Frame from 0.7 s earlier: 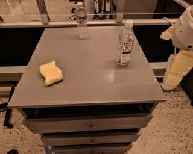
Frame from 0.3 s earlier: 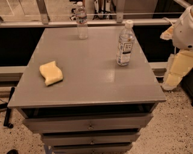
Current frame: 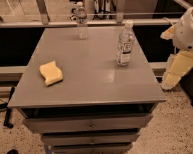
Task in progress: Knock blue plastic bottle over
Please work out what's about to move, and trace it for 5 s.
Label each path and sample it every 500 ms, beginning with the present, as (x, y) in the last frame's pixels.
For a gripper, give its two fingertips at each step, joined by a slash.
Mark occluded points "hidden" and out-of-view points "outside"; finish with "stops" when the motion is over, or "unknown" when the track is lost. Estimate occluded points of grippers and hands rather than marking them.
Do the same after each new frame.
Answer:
blue-labeled plastic bottle: (125, 45) (125, 45) (125, 45) (125, 45) (125, 45) (117, 47) (93, 62) stops
robot gripper: (165, 87)/(161, 36) (153, 83)/(158, 40) (141, 75)/(151, 38) (129, 66)/(141, 35) (119, 60)/(129, 35) (111, 59)/(117, 38) (103, 55)/(103, 44) (91, 55)/(91, 51) (90, 55)/(89, 52) (97, 55)/(97, 47) (112, 58)/(113, 35)

